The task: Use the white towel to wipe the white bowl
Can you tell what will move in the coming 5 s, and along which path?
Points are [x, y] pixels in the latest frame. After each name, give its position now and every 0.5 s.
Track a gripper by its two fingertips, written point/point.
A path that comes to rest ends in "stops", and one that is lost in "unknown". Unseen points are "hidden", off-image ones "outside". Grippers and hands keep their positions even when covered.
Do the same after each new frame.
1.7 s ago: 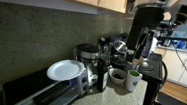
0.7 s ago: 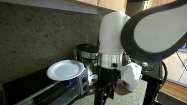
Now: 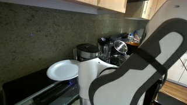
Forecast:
white towel: hidden hidden hidden hidden hidden [106, 101] [108, 94] [114, 87] [117, 83] [118, 81] [116, 80]
gripper: outside outside outside outside outside [113, 89]/[112, 90] [116, 83]/[115, 83] [124, 73]/[123, 74] [126, 69]/[125, 69] [126, 69]/[124, 69] [121, 66]/[121, 66]

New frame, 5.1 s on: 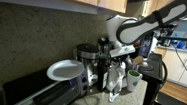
gripper: [121, 65]/[120, 65] [119, 64]/[118, 64] [122, 65]/[121, 65] [126, 65]/[125, 66] [123, 68]/[123, 69] [118, 73]/[117, 73] [119, 72]/[118, 72] [121, 72]/[120, 73] [117, 73]/[117, 73] [119, 71]/[118, 72] [121, 73]/[120, 73]

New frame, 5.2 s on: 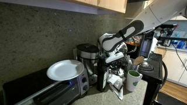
white towel: [116, 81] [116, 81] [116, 81] [117, 77] [118, 75] [119, 77] [121, 85] [127, 97] [126, 100] [124, 103] [124, 104]
gripper: [119, 73]/[119, 73] [120, 71]/[119, 71] [121, 69]/[120, 69] [123, 63]/[123, 63] [126, 61]/[125, 61] [125, 62]/[125, 62] [130, 72]/[129, 73] [136, 85]/[136, 87] [136, 86]/[135, 88] [128, 97]/[128, 98] outside

